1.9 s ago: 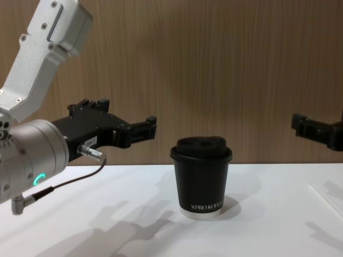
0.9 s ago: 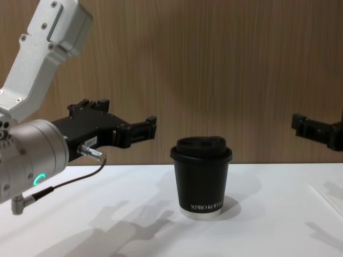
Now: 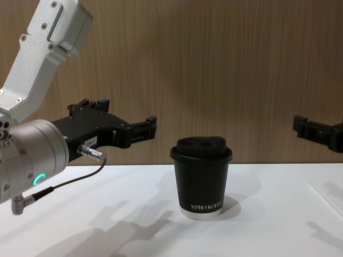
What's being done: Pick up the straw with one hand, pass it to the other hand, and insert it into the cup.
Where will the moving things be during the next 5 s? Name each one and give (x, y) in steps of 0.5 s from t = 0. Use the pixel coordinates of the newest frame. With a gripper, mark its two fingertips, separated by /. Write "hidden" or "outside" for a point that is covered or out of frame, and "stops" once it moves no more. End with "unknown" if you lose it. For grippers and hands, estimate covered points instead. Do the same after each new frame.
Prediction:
right gripper: (297, 123)/(342, 117) (307, 132)/(342, 127) (312, 149)/(342, 143) (317, 166)/(342, 159) (322, 178)/(342, 172) (327, 190)/(342, 183) (331, 200)/(342, 192) (332, 207)/(342, 199) (333, 214)/(342, 205) (334, 219)/(342, 211) (334, 223)/(342, 215)

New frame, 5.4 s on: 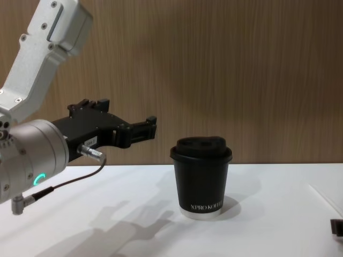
white paper-wrapped straw: (332, 206) (332, 206) (332, 206) (332, 206) (332, 206) (332, 206) (332, 206) (327, 207) (322, 208) (325, 196) (327, 164)
right gripper: (334, 226)/(342, 218) (336, 231)/(342, 222) (342, 232)/(342, 223) (342, 232)/(342, 223) (342, 232)/(342, 223) outside outside outside outside outside outside

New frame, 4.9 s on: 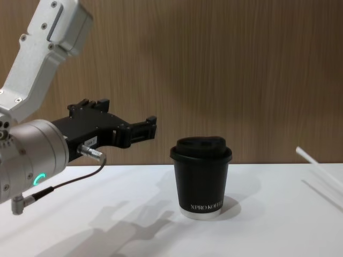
white paper-wrapped straw: (327, 175) (325, 125) (313, 87) (293, 59) (263, 39) (244, 28) (235, 22) (232, 20) stops
left gripper: (106, 104)/(153, 122) (106, 104)/(153, 122) (106, 104)/(153, 122) (106, 104)/(153, 122) (106, 104)/(153, 122) (106, 104)/(153, 122) (106, 103)/(153, 121) (108, 98)/(155, 112) (114, 87)/(159, 93) (128, 69)/(166, 55) (143, 48)/(174, 16)
right gripper: outside outside outside (331, 83)/(334, 80) (303, 64)/(307, 60) (285, 53)/(288, 50) (275, 47)/(279, 44) (272, 45)/(276, 43) stops

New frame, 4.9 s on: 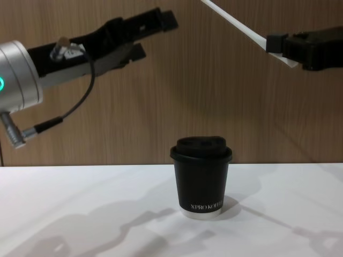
white paper-wrapped straw: (231, 19) (231, 19) (231, 19) (231, 19) (231, 19) (231, 19) (231, 19) (231, 19) (231, 20) (230, 24) (229, 27)
left gripper: (140, 51)/(172, 20) (157, 32)/(184, 0) (173, 29)/(198, 0) (187, 28)/(209, 0) (197, 28)/(217, 0) (202, 28)/(223, 0) (205, 30)/(227, 0) (209, 27)/(228, 0) (212, 24)/(228, 1) (215, 18)/(224, 5) (218, 12)/(220, 9)

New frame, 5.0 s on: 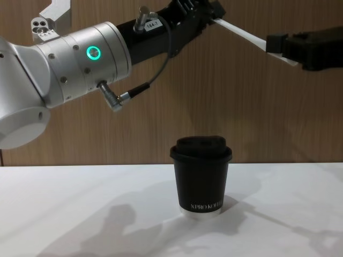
white paper-wrapped straw: (229, 27) (229, 30) (228, 33) (223, 39) (213, 48) (201, 54) (186, 54) (181, 57) (178, 63) (180, 70) (180, 68)
left gripper: (218, 12)/(220, 9) (217, 13)/(220, 9) (217, 14)/(219, 9) (214, 16)/(217, 13) (208, 23)/(210, 20) (199, 27)/(201, 25) (187, 29)/(189, 27) (184, 35)/(186, 34) (180, 42)/(184, 41) (182, 48)/(185, 48) (182, 46)/(185, 46)
right gripper: (271, 44)/(274, 42) (263, 47)/(277, 40) (256, 49)/(280, 38) (251, 50)/(282, 37) (250, 51)/(284, 37) stops

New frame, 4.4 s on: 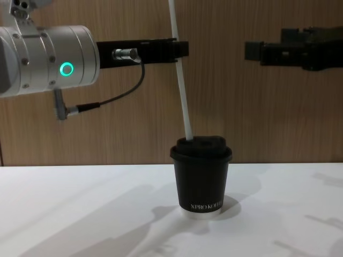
white paper-wrapped straw: (180, 71) (180, 69) (180, 67) (178, 67) (177, 70) (176, 73) (178, 97) (181, 122) (182, 137) stops
left gripper: (182, 49)/(185, 49) (182, 47)/(185, 47) (182, 45)/(185, 44) (181, 46)/(185, 45) (180, 48)/(183, 47) (178, 50)/(182, 50) (174, 54)/(187, 54) (171, 57)/(192, 58) (165, 59)/(198, 60) (158, 59)/(205, 59) (156, 55)/(202, 54)
right gripper: (249, 51)/(285, 36) (249, 51)/(285, 36) (249, 51)/(285, 36) (249, 51)/(285, 36) (249, 51)/(285, 36) (249, 51)/(285, 36) (249, 51)/(285, 36) (249, 51)/(285, 36) (249, 51)/(285, 36) (249, 47)/(286, 34) (249, 27)/(288, 21)

